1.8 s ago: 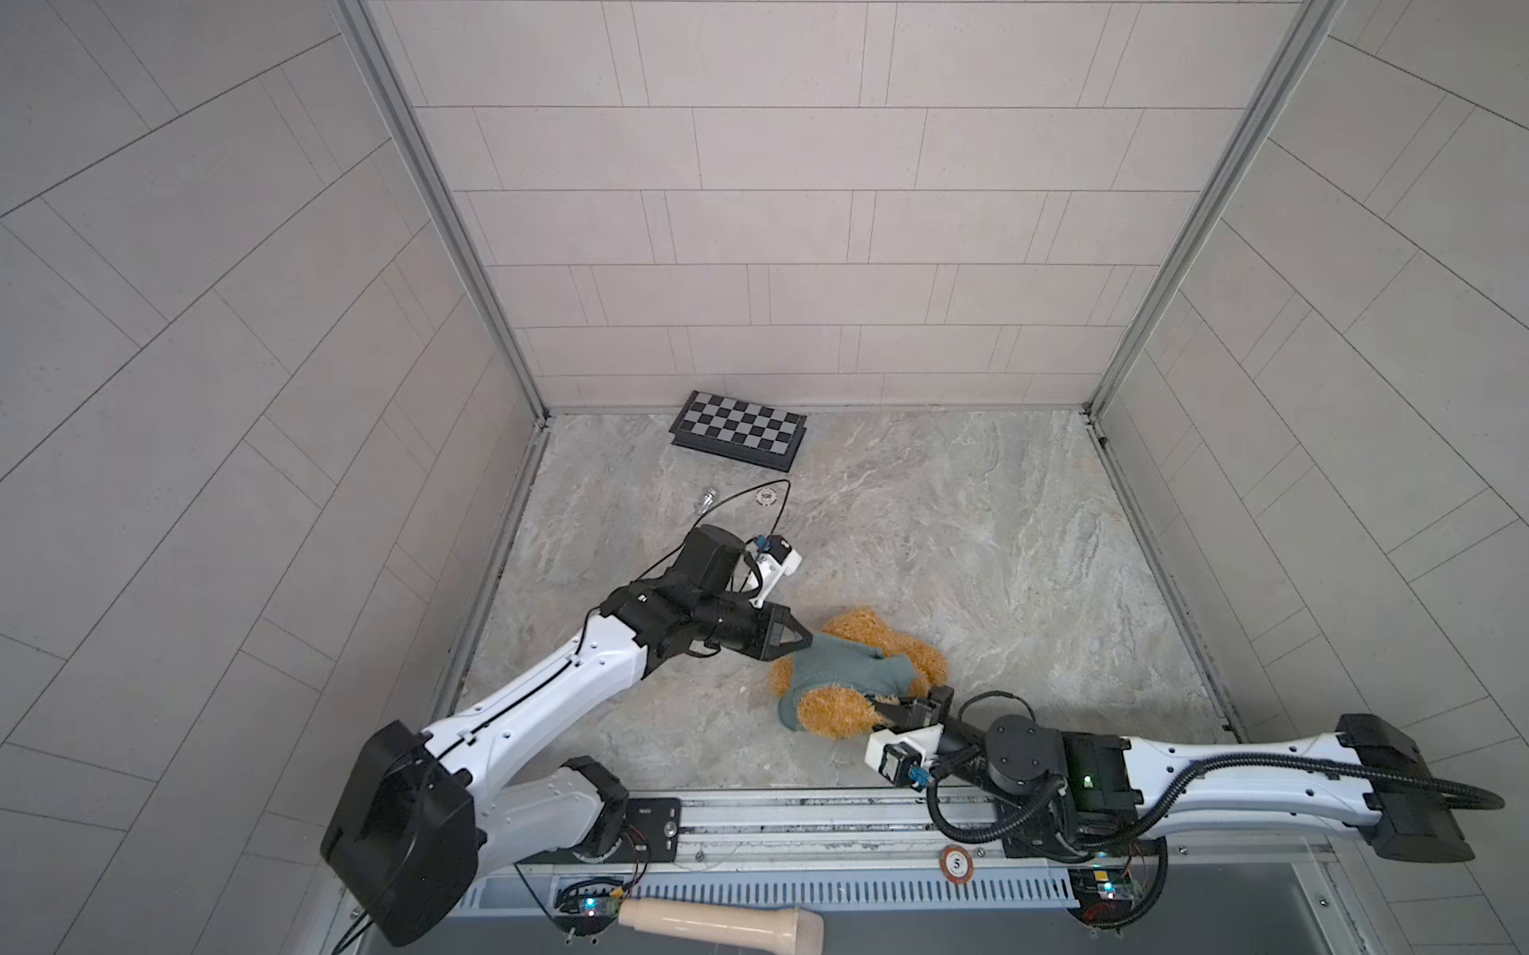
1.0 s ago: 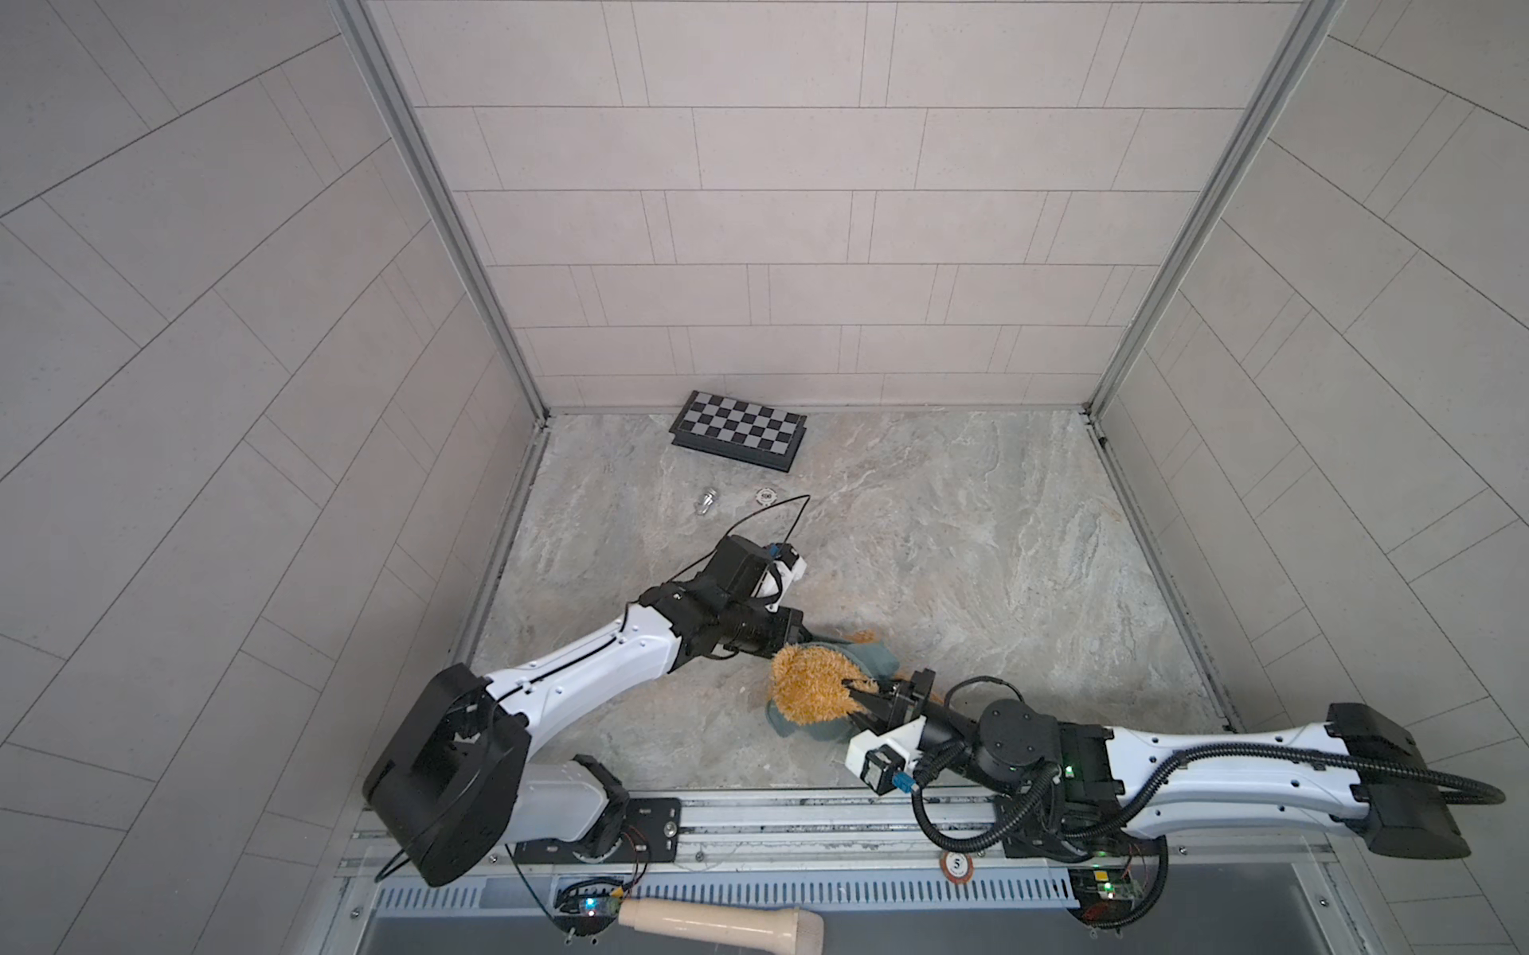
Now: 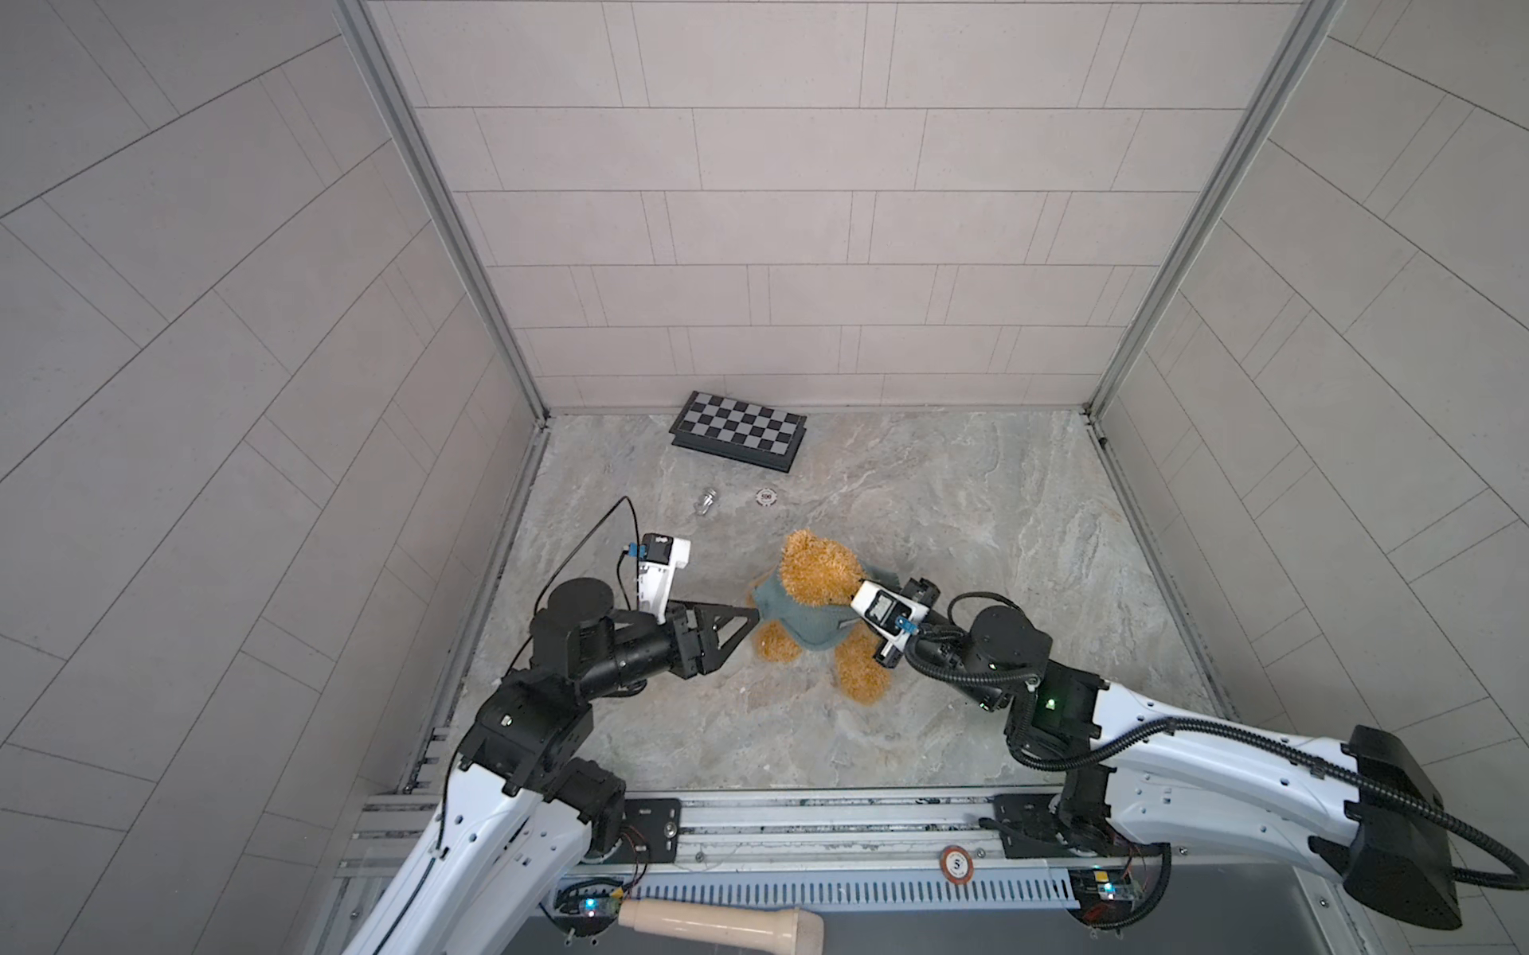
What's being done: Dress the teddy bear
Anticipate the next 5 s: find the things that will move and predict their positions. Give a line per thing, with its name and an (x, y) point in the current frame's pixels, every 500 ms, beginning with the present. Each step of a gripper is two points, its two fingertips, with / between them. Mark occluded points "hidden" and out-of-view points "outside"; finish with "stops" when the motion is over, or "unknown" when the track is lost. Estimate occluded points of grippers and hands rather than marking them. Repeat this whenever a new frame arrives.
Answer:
brown teddy bear: (822, 606) (819, 611) (831, 608) (842, 610) (843, 595) (844, 584) (845, 579) (846, 574) (842, 590) stops
grey-green shirt: (807, 614) (807, 614) (819, 603) (830, 605) (830, 583) (830, 565) (830, 557) (831, 548) (828, 568) (827, 575) (822, 585)
left gripper: (760, 611)/(757, 621) (776, 575)/(774, 585) (780, 591)/(777, 599) (788, 599)/(786, 608) (802, 587)/(798, 596) (813, 576)/(808, 585) (821, 569)/(818, 577) (830, 562)/(827, 570) (812, 584)/(810, 591) (811, 595)/(809, 603) (805, 606)/(803, 615)
right gripper: (851, 592)/(863, 578) (851, 592)/(863, 575) (859, 578)/(871, 567) (863, 571)/(874, 562) (869, 556)/(881, 548) (872, 546)/(883, 538) (872, 540)/(883, 532) (872, 534)/(882, 526) (866, 550)/(878, 542) stops

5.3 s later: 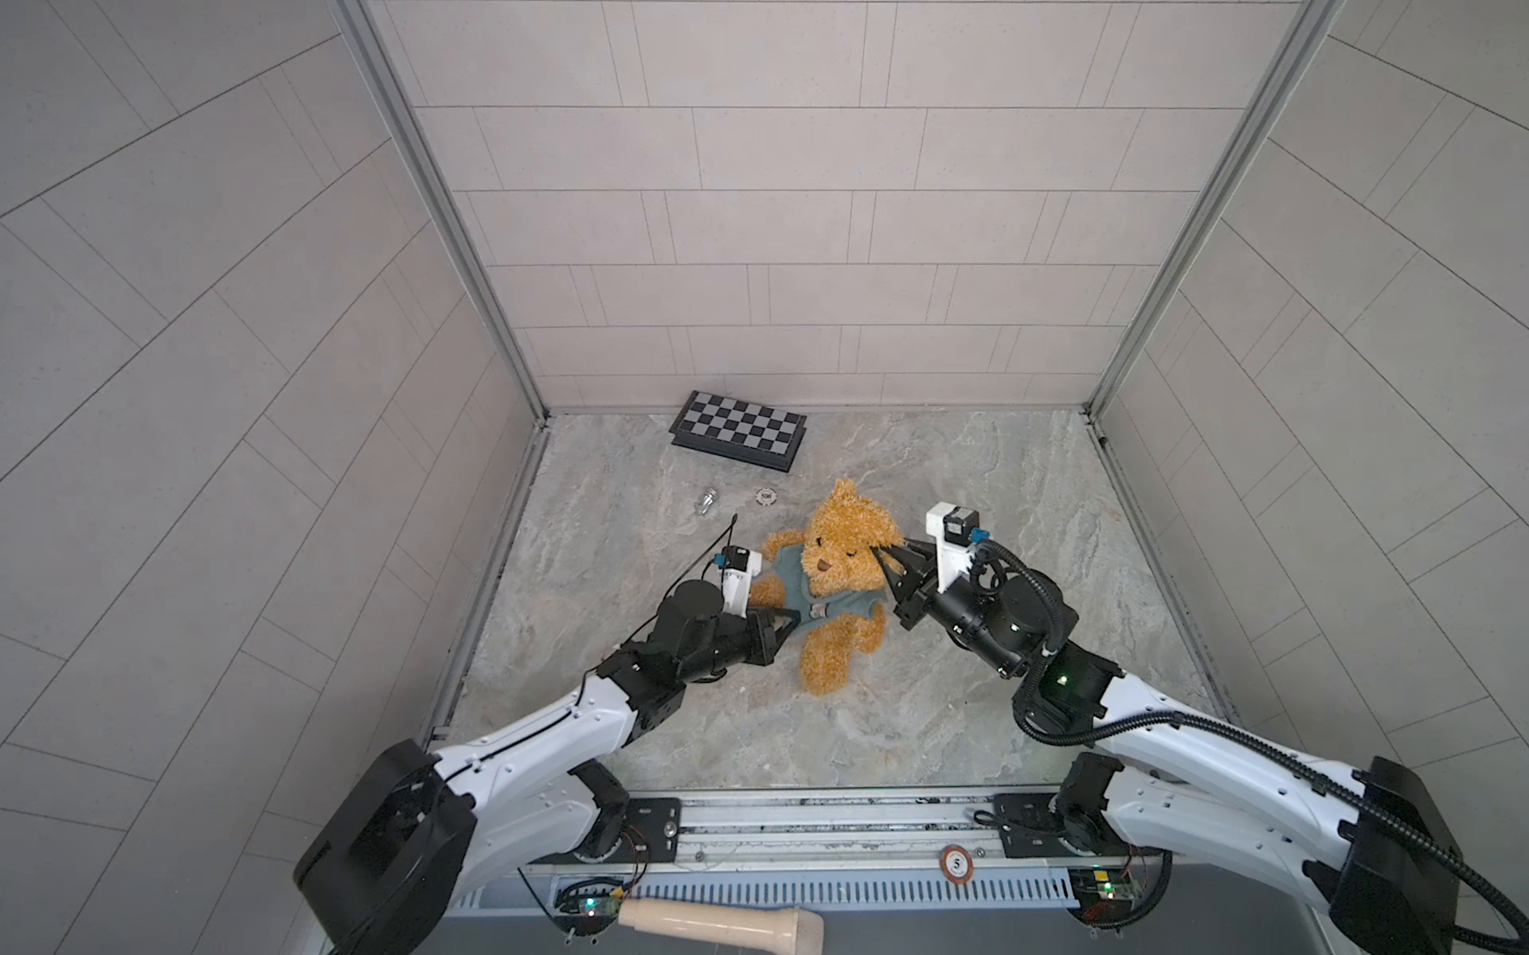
brown teddy bear: (834, 587) (824, 590) (822, 594) (824, 590) (796, 612) (767, 634) (752, 646) (756, 645) (757, 648) stops
grey-green shirt: (819, 592) (815, 604) (815, 609) (819, 609) (798, 614) (777, 620) (766, 623) (769, 621) (768, 624) (765, 634) (767, 648)
left gripper: (800, 614)/(798, 623) (774, 606)/(774, 618) (776, 611)/(779, 623) (776, 606)/(781, 618) (782, 600)/(783, 612) (787, 594)/(785, 606) (781, 597)/(777, 609) (757, 615)/(755, 627) (753, 618)/(750, 630) (761, 604)/(753, 627) (757, 589)/(749, 614)
right gripper: (872, 552)/(882, 544) (863, 556)/(874, 549) (860, 561)/(872, 554) (865, 571)/(877, 563) (851, 595)/(869, 569) (837, 620)/(860, 574) (820, 624)/(846, 575) (798, 597)/(822, 569) (788, 595)/(811, 573) (796, 613)/(813, 594) (810, 646)/(824, 626)

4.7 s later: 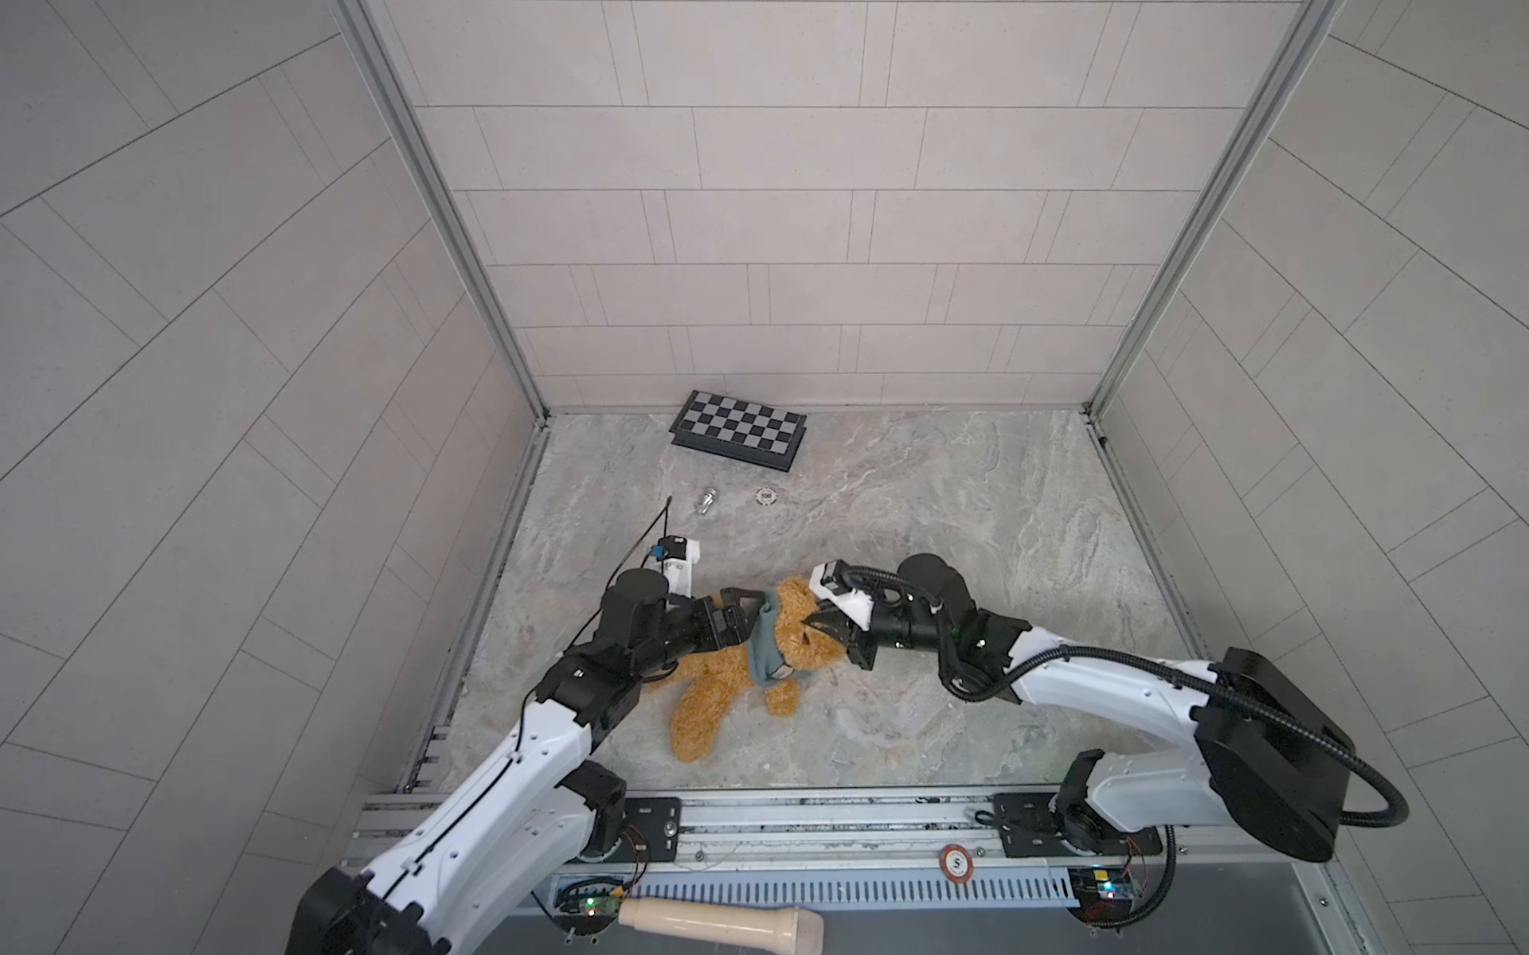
brown teddy bear: (745, 657) (755, 659) (776, 666) (781, 668) (787, 672) (790, 677) (787, 682) (773, 662) (775, 622) (782, 595) (787, 590)
grey-green shirt: (764, 640) (769, 654) (786, 664) (791, 666) (793, 671) (798, 677) (796, 682) (813, 660) (813, 627) (811, 605) (811, 602)
left gripper: (767, 594)/(755, 626) (750, 585)/(745, 606) (769, 640)/(764, 659) (774, 647)/(769, 668) (777, 648)/(771, 670) (780, 651)/(772, 672) (777, 656)/(770, 675) (774, 634)/(773, 645) (784, 632)/(781, 642) (792, 630)/(787, 642) (793, 617)/(787, 631)
right gripper: (803, 623)/(817, 606) (815, 661)/(829, 640) (829, 666)/(843, 630) (819, 649)/(839, 614) (819, 661)/(840, 641) (825, 673)/(847, 667) (826, 674)/(845, 671) (838, 658)/(847, 644) (840, 634)/(848, 620) (839, 618)/(849, 606) (841, 618)/(851, 606)

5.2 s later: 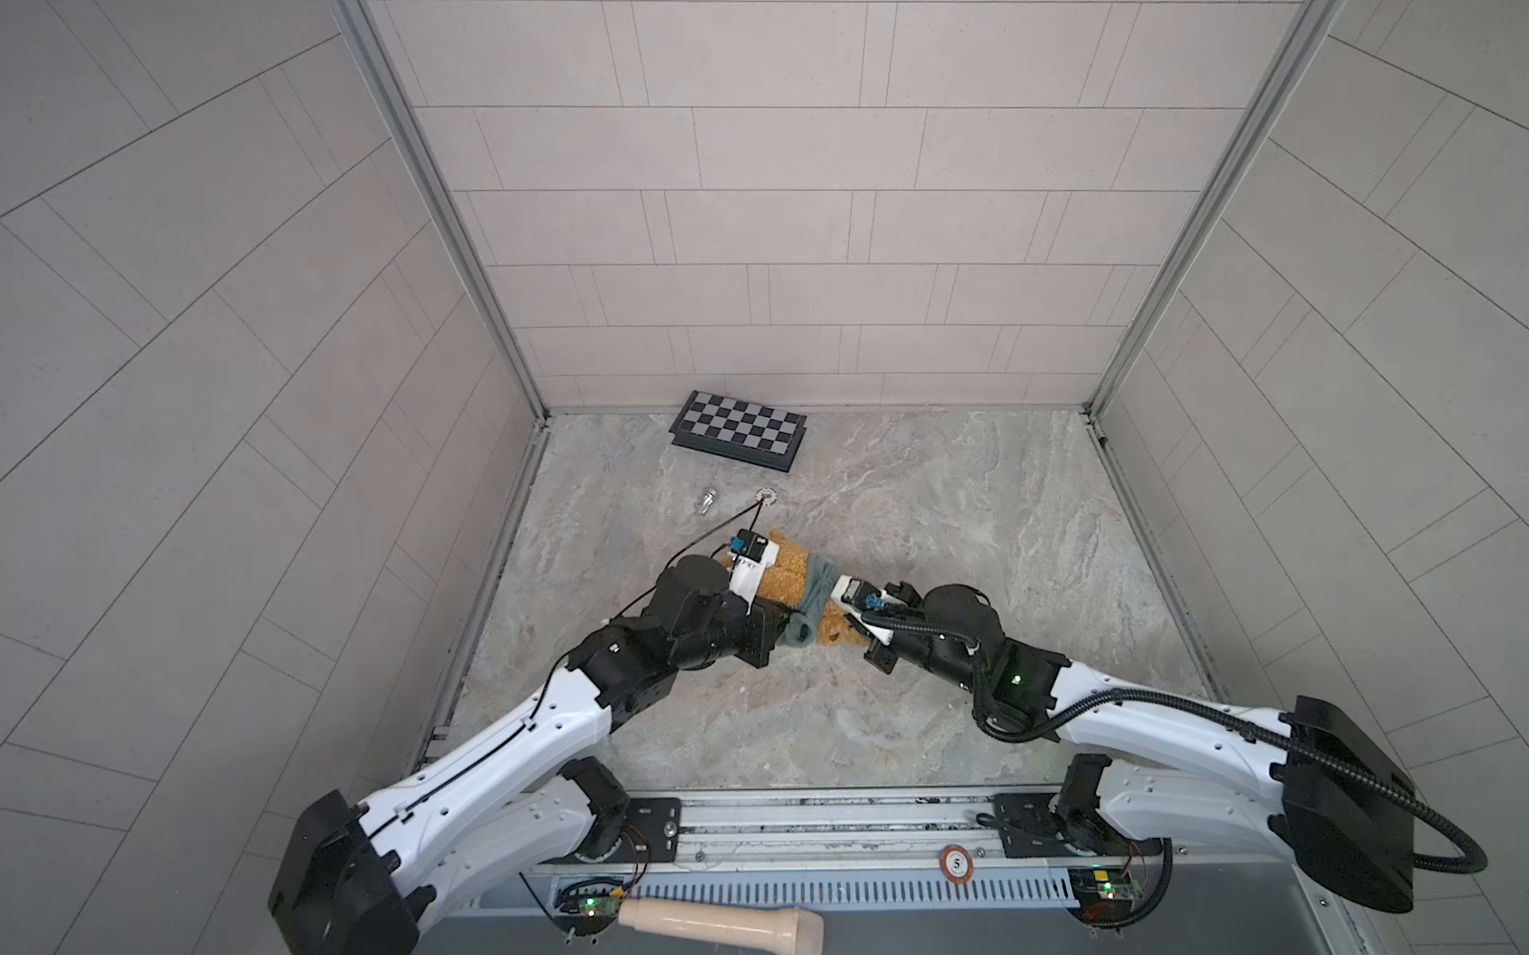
brown teddy bear: (788, 587) (796, 590) (812, 602) (808, 600) (803, 598) (804, 581) (827, 572) (830, 595) (819, 583) (809, 571) (802, 569)
grey-green shirt: (810, 599) (800, 592) (800, 599) (800, 597) (800, 596) (798, 572) (814, 554) (811, 572) (804, 565) (795, 555) (787, 555)
left gripper: (793, 611)/(786, 626) (757, 585)/(750, 602) (755, 597)/(753, 616) (756, 605)/(753, 621) (757, 613)/(753, 625) (776, 624)/(768, 640) (806, 595)/(792, 618) (823, 568)/(814, 582) (798, 545)/(792, 560) (775, 546)/(770, 561) (769, 566)/(764, 581)
right gripper: (841, 618)/(851, 606) (848, 614)/(860, 602) (882, 626)/(891, 611) (875, 623)/(884, 607) (869, 620)/(876, 602) (863, 588)/(873, 576) (879, 565)/(891, 581) (864, 578)/(879, 592) (874, 583)/(899, 605) (866, 613)/(894, 639) (842, 554)/(862, 578)

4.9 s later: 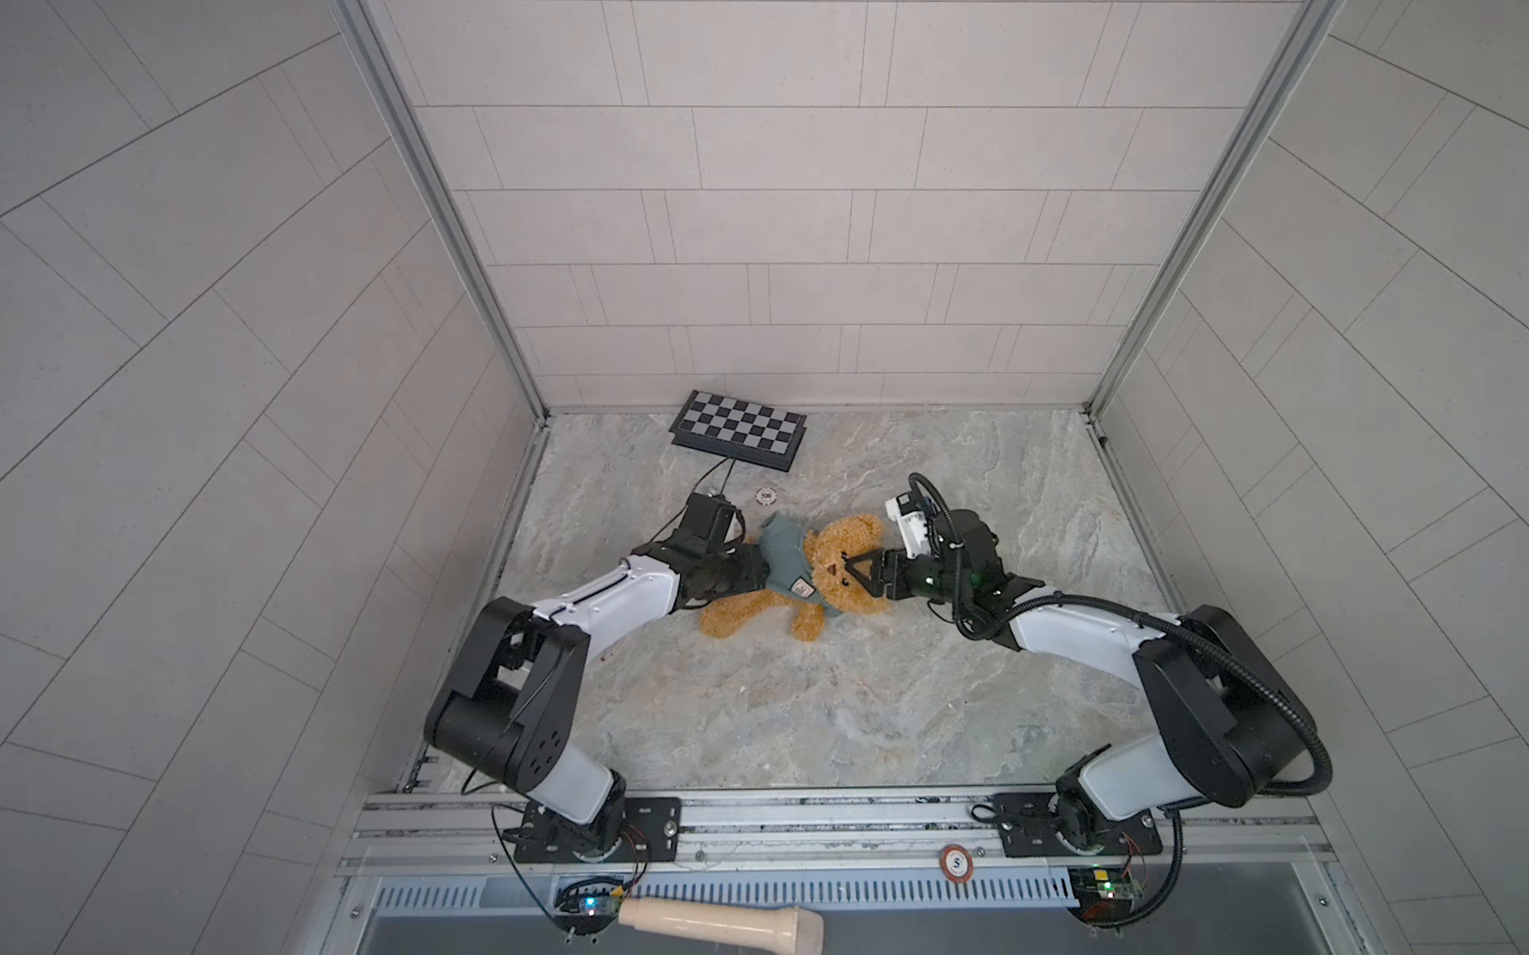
brown teddy bear: (805, 573) (791, 552) (770, 622) (771, 629) (784, 602) (805, 564) (814, 568) (822, 569) (835, 578) (838, 594) (825, 581)
grey-green shirt: (791, 559) (774, 542) (757, 618) (757, 630) (763, 616) (776, 592) (779, 598) (802, 591) (848, 587) (842, 593) (823, 576)
left gripper: (769, 563)/(764, 578) (769, 575)/(762, 592) (816, 547)/(810, 559) (825, 561)/(820, 571) (807, 537)/(802, 546) (787, 498)/(782, 508) (791, 503)/(786, 515) (790, 512)/(784, 524) (795, 556)/(784, 570) (815, 561)/(807, 573) (791, 547)/(784, 559)
right gripper: (843, 561)/(865, 587) (839, 528)/(853, 540) (828, 575)/(840, 567) (835, 583)/(845, 574) (836, 576)/(854, 564) (849, 592)/(882, 557) (838, 594)/(865, 582) (851, 571)/(870, 557) (841, 567)/(851, 552) (841, 582)/(853, 569) (875, 590)/(899, 586)

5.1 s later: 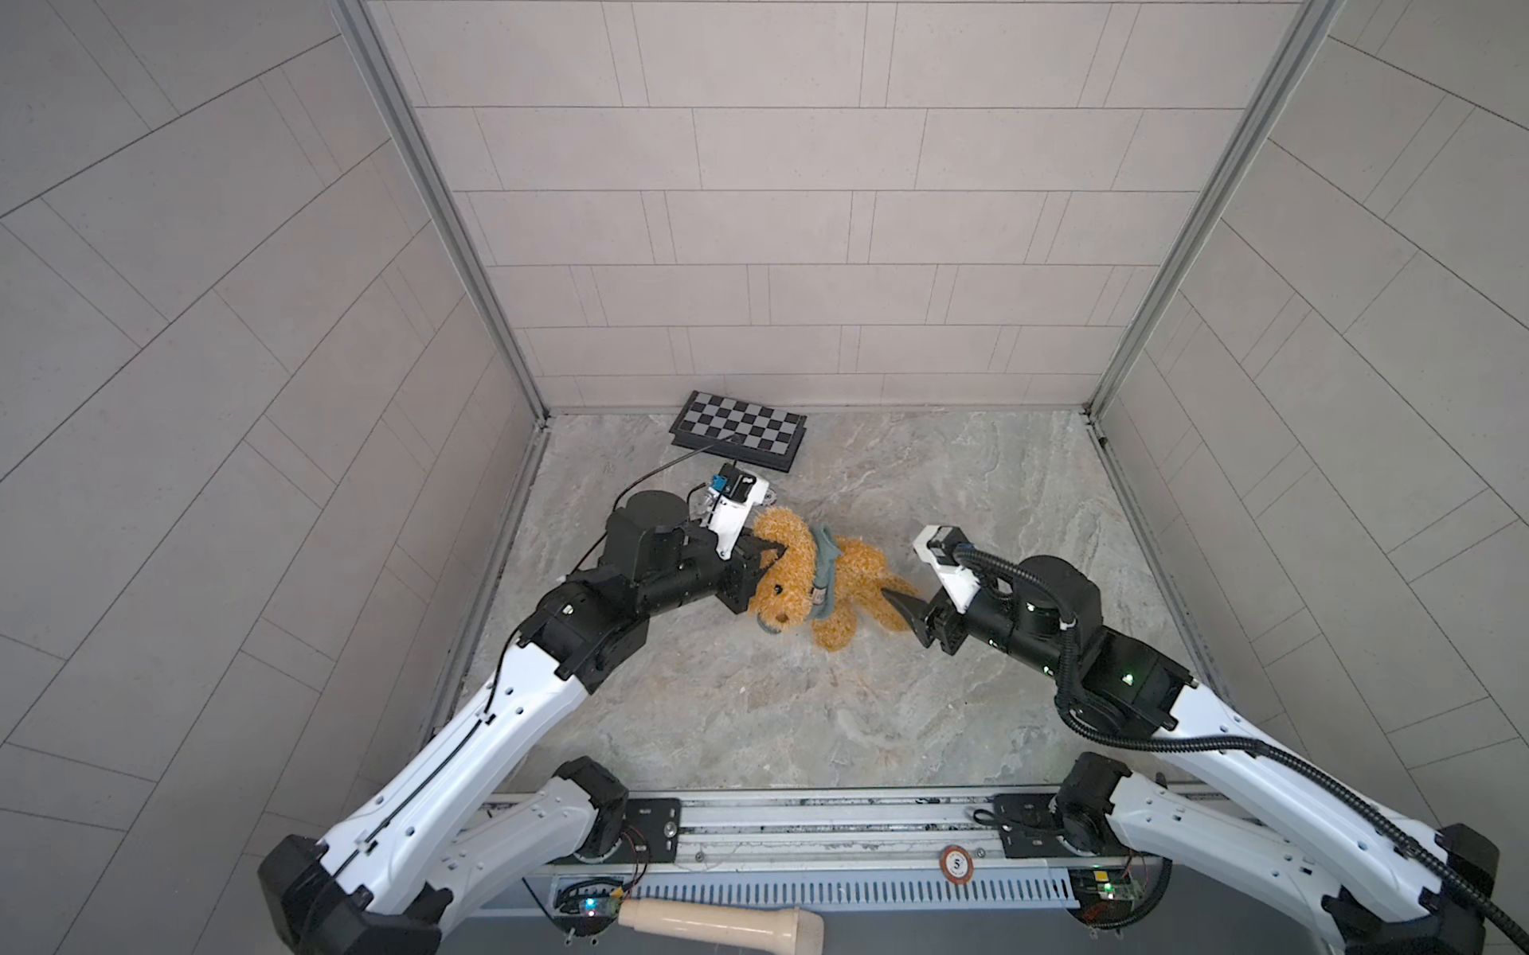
brown teddy bear: (822, 578) (815, 561) (796, 552) (800, 563) (800, 563) (803, 570) (806, 579) (810, 587) (800, 590) (788, 592) (786, 590)
grey-green shirt: (819, 573) (815, 559) (786, 549) (798, 563) (800, 563) (808, 565) (819, 567) stops
left gripper: (786, 544)/(779, 556) (784, 532)/(779, 544) (757, 520)/(753, 530) (769, 532)/(764, 544) (771, 532)/(767, 542) (771, 543)/(766, 552) (770, 555)/(765, 565) (769, 568)/(764, 578) (756, 572)/(751, 582) (740, 568)/(735, 580) (738, 568)/(733, 580)
right gripper: (882, 592)/(908, 590) (841, 573)/(865, 559) (853, 590)/(870, 566) (807, 549)/(819, 537) (815, 563)/(827, 553) (832, 558)/(841, 549) (851, 549)/(857, 541) (870, 540)/(872, 532) (877, 561)/(882, 553) (869, 577)/(874, 570) (867, 573)/(872, 566)

